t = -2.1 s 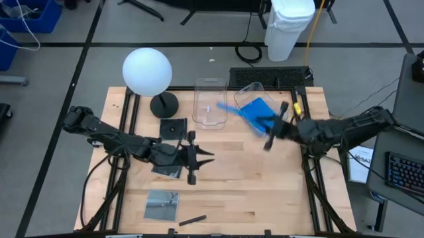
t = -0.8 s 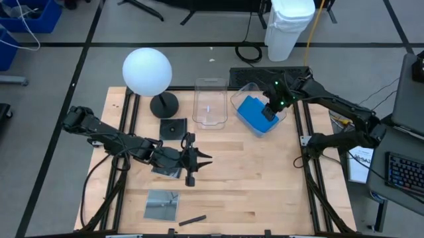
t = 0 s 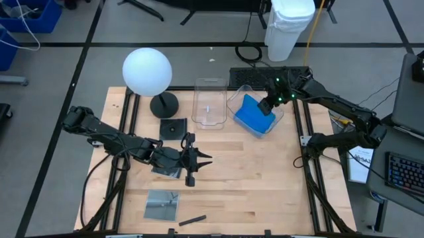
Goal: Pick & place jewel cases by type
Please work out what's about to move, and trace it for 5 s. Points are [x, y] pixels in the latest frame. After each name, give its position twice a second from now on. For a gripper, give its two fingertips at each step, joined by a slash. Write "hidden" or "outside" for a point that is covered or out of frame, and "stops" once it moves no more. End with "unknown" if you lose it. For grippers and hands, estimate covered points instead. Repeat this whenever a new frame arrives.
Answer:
blue jewel case: [255, 113] [256, 114] [254, 115] [254, 115] [254, 115] [254, 115] [254, 115] [254, 115] [254, 115] [256, 114] [266, 110]
clear plastic bin with blue contents: [255, 110] [255, 110] [255, 110] [255, 110] [255, 110] [255, 110] [255, 110] [255, 110] [255, 110] [257, 109] [267, 104]
robot's left gripper: [214, 158]/[214, 162] [214, 158]/[214, 162] [215, 157]/[215, 162] [214, 158]/[214, 162] [214, 155]/[214, 159] [217, 154]/[217, 157] [213, 145]/[213, 148] [198, 136]/[199, 139] stops
robot's right gripper: [257, 106]/[260, 103] [250, 92]/[253, 89] [245, 102]/[247, 98] [250, 141]/[249, 135] [259, 140]/[259, 137] [260, 151]/[259, 148] [260, 153]/[259, 151] [258, 141]/[258, 139] [236, 140]/[236, 140] [233, 117]/[233, 117] [245, 99]/[245, 99]

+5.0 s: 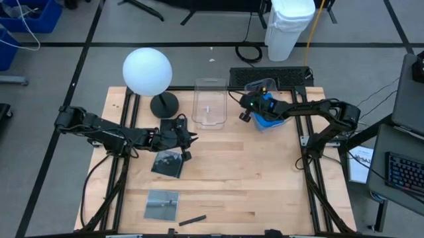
black jewel case: [168, 163] [168, 163] [168, 163] [168, 163] [168, 163] [168, 163] [183, 164] [197, 164] [209, 165] [206, 160] [207, 165]
robot's left gripper: [199, 134]/[200, 138] [196, 150]/[196, 153] [167, 164]/[168, 167] [140, 168]/[142, 171] [143, 163]/[146, 172] [149, 155]/[149, 163] [166, 154]/[166, 162] [181, 157]/[182, 164] [190, 159]/[191, 166] stops
robot's right gripper: [245, 99]/[245, 99] [234, 111]/[234, 111] [226, 163]/[226, 163] [222, 170]/[222, 170] [223, 171]/[223, 171] [226, 174]/[226, 174] [225, 170]/[225, 169] [225, 173]/[222, 166] [225, 170]/[222, 162] [219, 159]/[218, 151] [219, 166]/[217, 157]

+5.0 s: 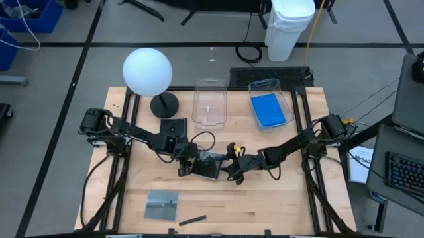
black jewel case: [207, 165] [205, 163] [203, 161] [202, 160] [199, 160] [199, 161] [189, 160] [185, 159] stops
robot's left gripper: [191, 159]/[191, 166] [191, 159]/[191, 166] [196, 159]/[196, 166] [200, 158]/[200, 166] [200, 152]/[199, 160] [178, 160]/[179, 167] [175, 156]/[176, 163] [182, 155]/[182, 162] [161, 153]/[162, 161] [170, 157]/[171, 164] [173, 156]/[174, 163]
robot's right gripper: [219, 166]/[217, 157] [214, 163]/[212, 154] [209, 161]/[209, 151] [209, 161]/[208, 152] [211, 161]/[210, 152] [219, 169]/[218, 160] [209, 167]/[209, 159] [203, 166]/[204, 158] [204, 166]/[204, 158] [204, 166]/[204, 158] [201, 166]/[201, 157]

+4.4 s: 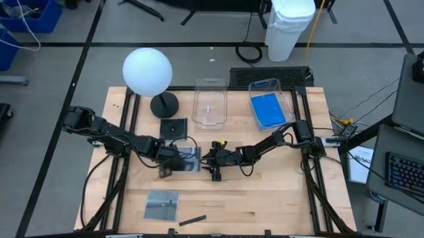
black jewel case: [185, 159] [185, 158] [184, 157] [184, 156] [185, 156] [186, 156] [187, 155] [188, 155] [189, 156] [193, 157] [204, 154]
robot's left gripper: [167, 158]/[168, 165] [173, 156]/[174, 163] [174, 156]/[176, 163] [186, 156]/[186, 164] [188, 156]/[189, 163] stops
robot's right gripper: [204, 166]/[204, 158] [201, 166]/[202, 157] [195, 165]/[195, 156] [194, 162]/[194, 153] [192, 163]/[192, 153] [194, 165]/[193, 156] [195, 160]/[193, 153] [196, 159]/[194, 154] [196, 158]/[193, 153] [199, 157]/[197, 152] [208, 156]/[208, 155]

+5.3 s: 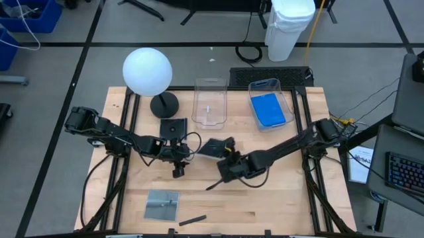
black jewel case: [213, 148] [213, 143] [210, 107] [209, 91] [211, 98] [213, 106] stops
robot's left gripper: [189, 156]/[190, 164] [194, 156]/[195, 163] [199, 151]/[200, 158] [198, 148]/[201, 155] [198, 148]/[200, 155] [197, 149]/[199, 155] [194, 149]/[196, 156] [182, 137]/[186, 143] [172, 126]/[174, 129] [173, 132]/[174, 133] [175, 139]/[175, 139]
robot's right gripper: [221, 150]/[221, 149] [226, 149]/[226, 148] [221, 106]/[221, 105] [221, 91]/[221, 90] [216, 98]/[216, 96] [209, 105]/[210, 99] [201, 133]/[201, 126] [219, 173]/[216, 168] [235, 169]/[233, 163] [241, 166]/[239, 161] [241, 168]/[239, 162]

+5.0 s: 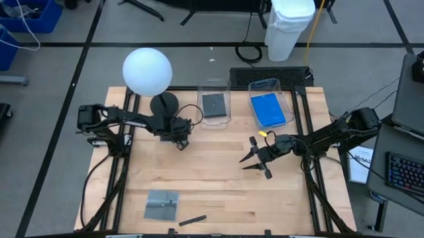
black jewel case: [174, 131] [184, 154] [187, 163] [187, 163] [187, 163] [187, 163] [190, 162] [193, 161] [195, 159] stops
robot's left gripper: [175, 139]/[175, 139] [189, 163]/[190, 164] [185, 179]/[185, 180] [166, 165]/[167, 166] [170, 159]/[171, 160] [164, 161]/[164, 163] [181, 160]/[181, 161] [183, 160]/[183, 161] [185, 158]/[186, 160] [189, 158]/[189, 159] [199, 161]/[199, 162]
robot's right gripper: [241, 168]/[239, 162] [241, 168]/[239, 162] [242, 169]/[239, 163] [237, 173]/[235, 167] [218, 174]/[216, 169] [215, 173]/[213, 168] [213, 166]/[212, 161] [210, 159]/[209, 154] [201, 161]/[201, 155] [200, 160]/[200, 154] [198, 155]/[198, 149]

